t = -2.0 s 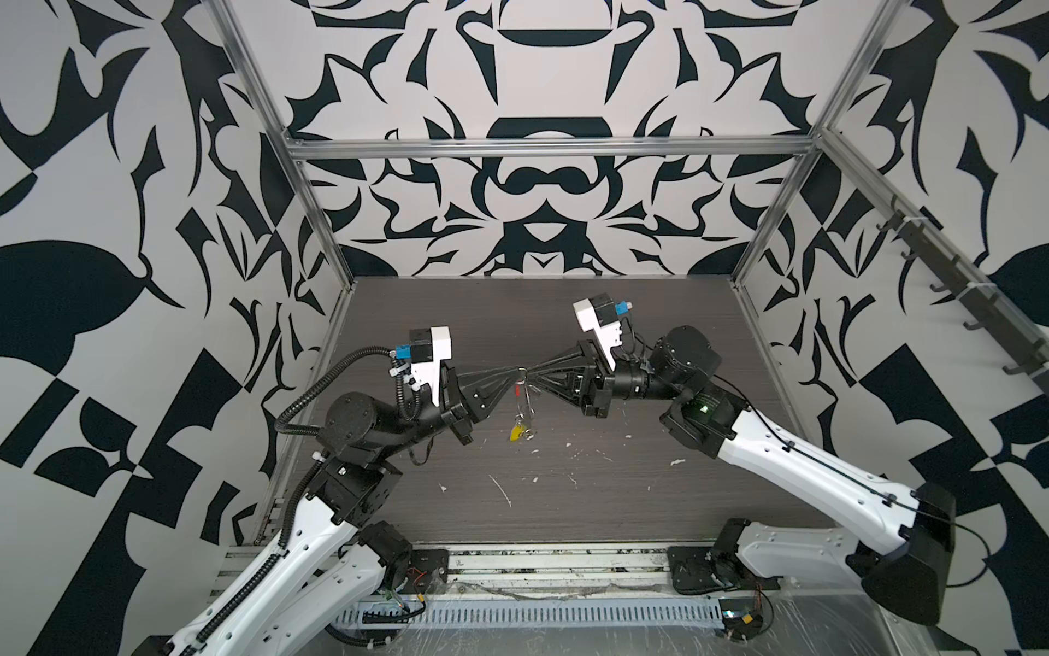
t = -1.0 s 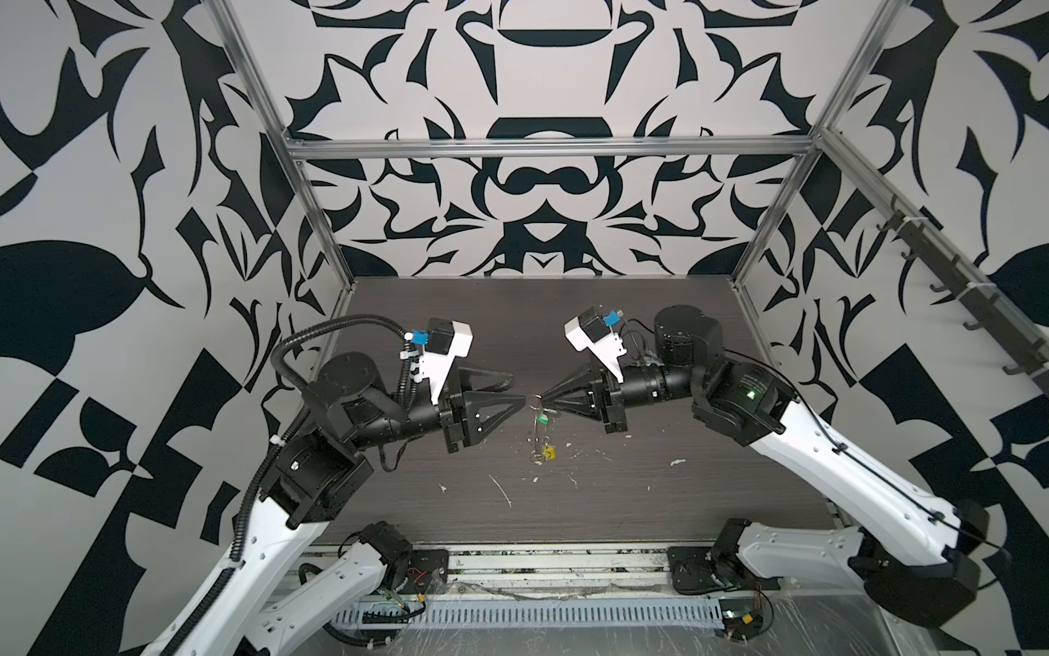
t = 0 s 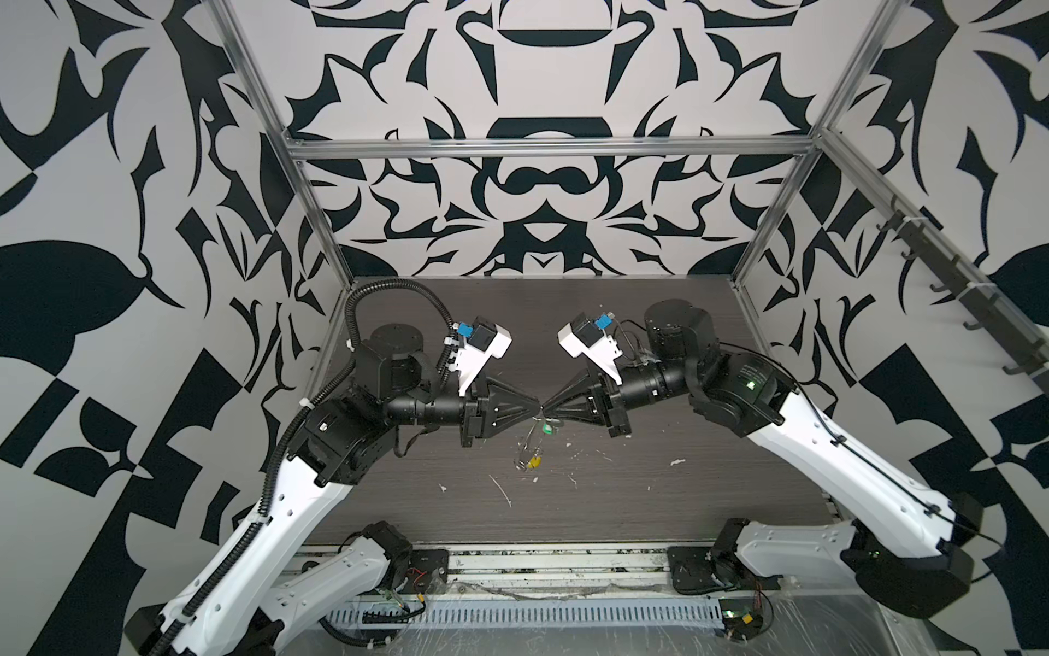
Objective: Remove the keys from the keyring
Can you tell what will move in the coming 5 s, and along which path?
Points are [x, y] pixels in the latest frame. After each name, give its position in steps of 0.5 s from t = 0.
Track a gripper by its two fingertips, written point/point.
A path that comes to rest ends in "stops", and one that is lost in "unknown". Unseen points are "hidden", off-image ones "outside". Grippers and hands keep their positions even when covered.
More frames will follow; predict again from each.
large metal keyring with red grip: [531, 441] [537, 441] [538, 440] [531, 436] [529, 426] [526, 413] [513, 403] [508, 405] [505, 405] [496, 418] [492, 420]
green-capped key: [547, 426] [545, 424] [543, 420] [541, 420] [536, 412] [531, 402] [518, 399] [514, 409] [535, 410] [558, 419] [552, 430]
yellow-capped key: [534, 461] [533, 461] [533, 461] [516, 461] [524, 446] [531, 438] [515, 433] [497, 436] [509, 427] [501, 450] [497, 455]
left gripper: [539, 403]/[539, 410] [536, 403]/[536, 409] [536, 400]/[536, 405] [531, 400]/[531, 405] [523, 392]/[523, 397] [518, 379]/[518, 384] [511, 369]/[513, 372] [502, 370]/[503, 375] [495, 376]/[496, 381] [485, 382]/[487, 387] [486, 386]/[487, 391]
right gripper: [544, 407]/[544, 413] [543, 407]/[543, 413] [541, 403]/[541, 410] [539, 402]/[539, 408] [534, 395]/[534, 402] [529, 387]/[529, 392] [515, 387]/[515, 392] [521, 393]/[521, 397] [537, 395]/[537, 400] [559, 406]/[559, 411] [552, 418]/[553, 423]

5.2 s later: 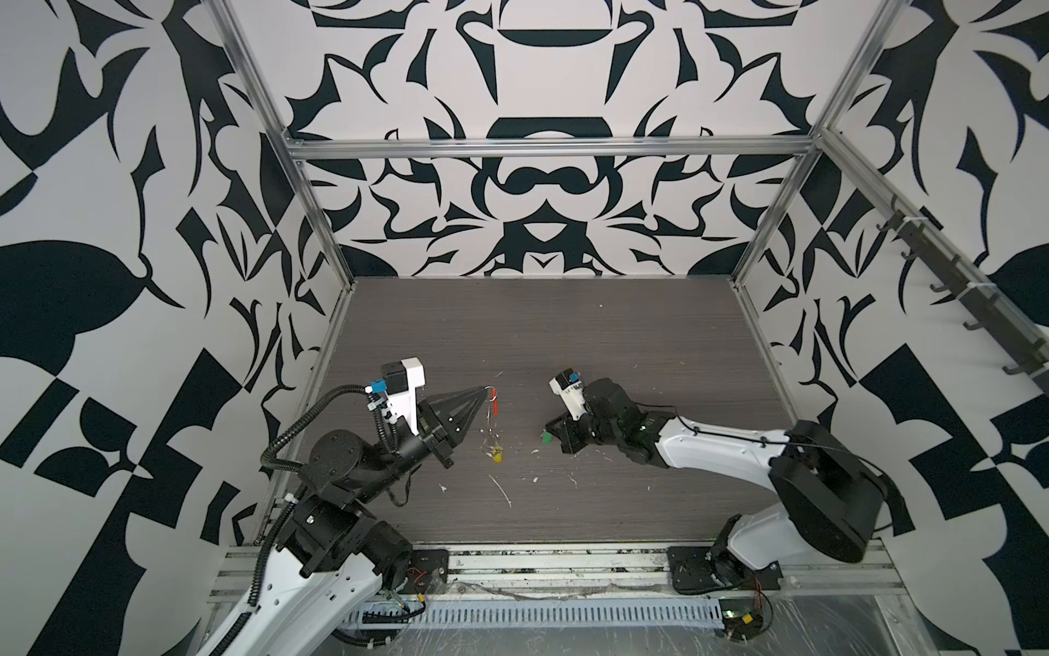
large metal keyring with red grip: [492, 420] [491, 418] [493, 414] [494, 407] [495, 401] [495, 399] [507, 395] [535, 384] [531, 403] [525, 395] [512, 371]
yellow-capped key: [497, 454] [497, 442] [493, 441] [492, 432] [493, 427] [498, 435] hidden [530, 413] [531, 442] [520, 446] [512, 420]
left gripper: [487, 387]/[488, 392] [487, 387]/[488, 392] [488, 383]/[490, 388] [491, 377]/[493, 382] [494, 372]/[495, 377] [494, 370]/[497, 377] [486, 371]/[499, 386] [482, 383]/[501, 403] [504, 395]/[516, 409] [506, 395]/[513, 400] [497, 375]/[502, 379]
right gripper: [546, 423]/[547, 428] [543, 416]/[547, 424] [538, 407]/[539, 423] [534, 397]/[528, 420] [527, 389]/[517, 416] [513, 390]/[507, 407] [522, 391]/[521, 398] [552, 379]/[552, 384] [548, 394]/[548, 399] [547, 384]/[546, 394] [550, 374]/[544, 391]

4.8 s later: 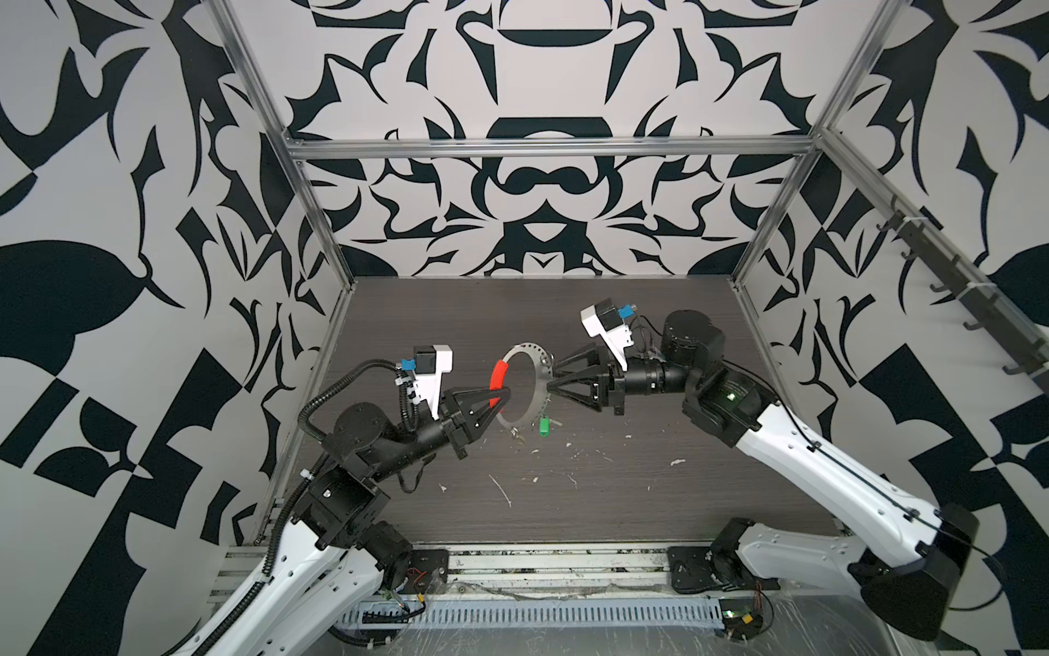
large metal keyring with red grip: [521, 385] [498, 349] [492, 338] stops
yellow-capped key: [516, 433] [506, 402] [503, 400] stops
left gripper: [505, 389]/[510, 394] [485, 354]/[490, 358] [481, 343]/[486, 347] stops
right gripper: [552, 369]/[547, 387] [546, 380]/[539, 397] [524, 383]/[516, 400] [510, 378]/[503, 394] [506, 376]/[502, 388] stops

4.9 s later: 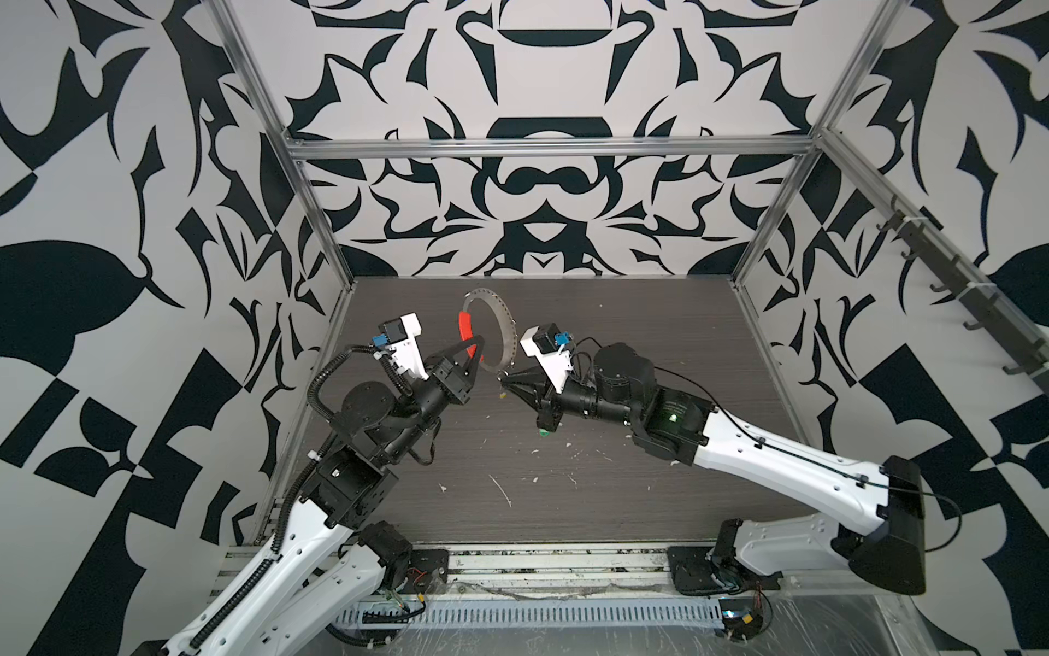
large metal keyring with red grip: [488, 331] [497, 379] [518, 404] [524, 443] [529, 437] [529, 436] [526, 423] [514, 413] stops
yellow-capped key: [503, 392] [511, 392] [526, 392] [529, 417] [528, 419] [529, 417] [528, 409] [521, 398] [510, 392] stops
left gripper: [479, 336]/[483, 341] [470, 349]/[477, 354] [483, 374]/[491, 379] [516, 392]/[521, 400] [524, 395]/[526, 401] [528, 396]/[528, 401] [520, 383]/[521, 388] [510, 373]/[512, 378] stops
right gripper: [502, 377]/[502, 382] [510, 377]/[510, 382] [528, 379]/[528, 384] [529, 402]/[531, 408] [532, 401]/[532, 407] [534, 400]/[534, 407] [544, 388]/[541, 408] [550, 354]/[544, 372] [524, 353]/[519, 366] [518, 356]/[516, 367] [514, 361]/[514, 367]

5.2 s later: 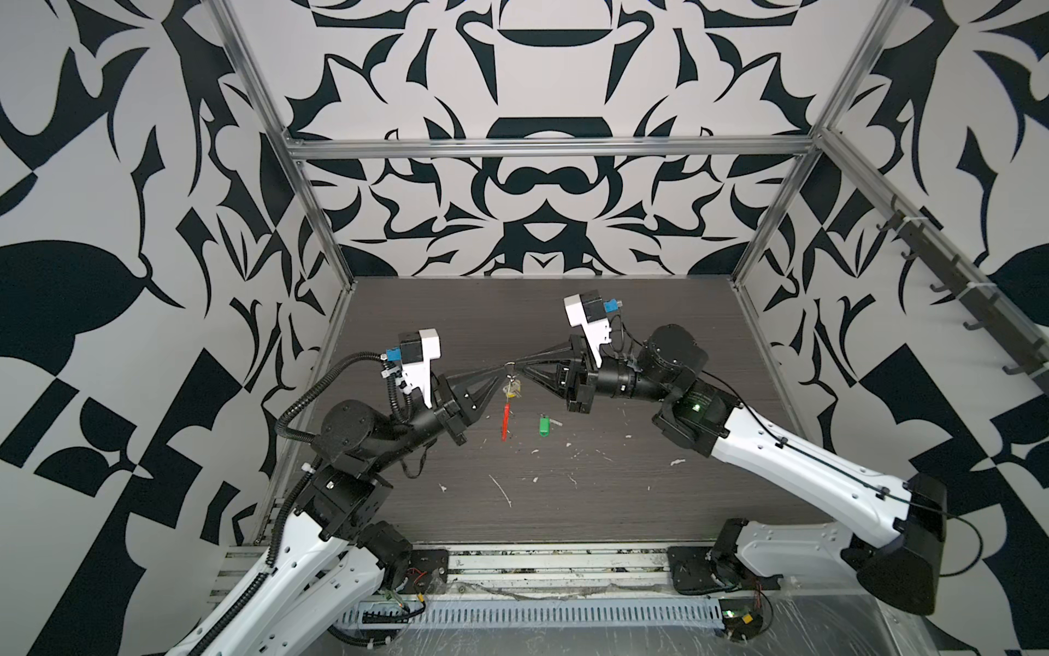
large metal keyring with red grip: [508, 408] [515, 417] [529, 426] [524, 438] [521, 434] [515, 419] [516, 416] [525, 422] [527, 424] [530, 422] [534, 435]
yellow-capped key: [511, 390] [515, 403] [521, 415] [526, 419] [527, 413] [515, 403] [514, 402] [520, 403] [527, 404] [532, 414] [539, 427]
left gripper: [505, 366]/[506, 371] [502, 372]/[508, 384] [518, 385]/[521, 395] [524, 391]/[524, 396] [521, 387]/[521, 391] [512, 377]/[514, 382] [511, 375]/[513, 380] [515, 377]/[517, 382] [518, 379]/[520, 383] [520, 387]/[522, 392] [524, 401]/[524, 406]
right gripper: [513, 362]/[513, 367] [516, 369]/[516, 374] [524, 382]/[524, 387] [526, 388]/[526, 393] [534, 380]/[532, 390] [544, 373]/[536, 396] [530, 386]/[522, 413] [526, 386]/[521, 405] [523, 391]/[521, 400] [526, 401]/[526, 407] [531, 412]/[531, 419]

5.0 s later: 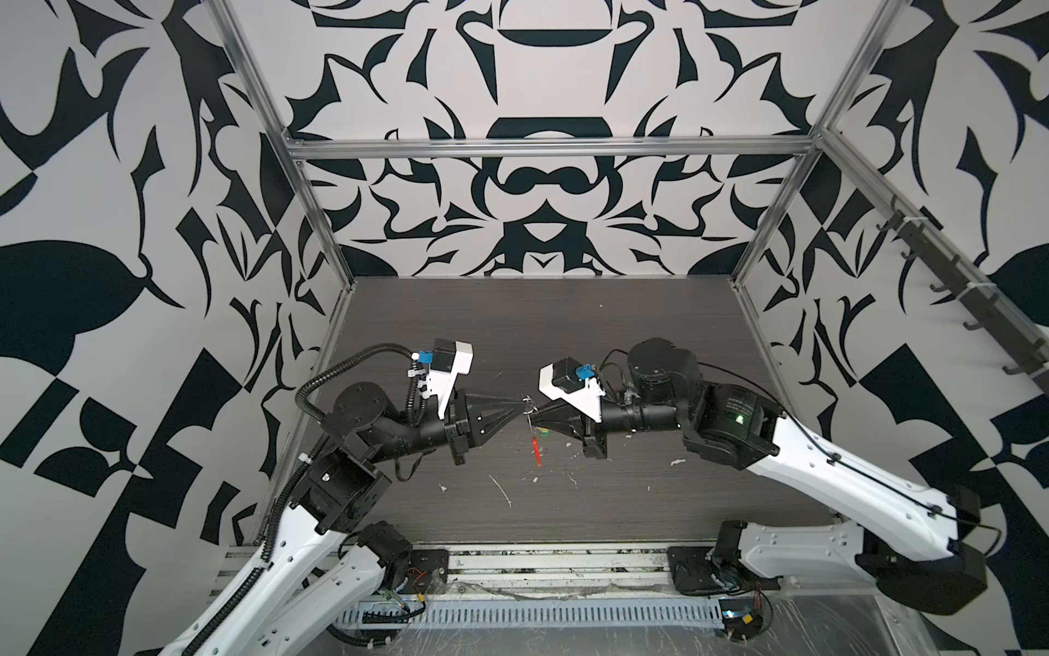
yellow-capped key: [539, 428] [549, 428] [545, 429] [537, 419] [530, 412] [526, 413] stops
right gripper: [531, 413]/[531, 420] [536, 415]/[536, 421] [533, 418]/[533, 424] [531, 405]/[531, 412] [531, 400]/[531, 416] [532, 395]/[531, 421] [530, 385]/[529, 410] [528, 376]/[526, 400] [527, 383]/[526, 399] stops

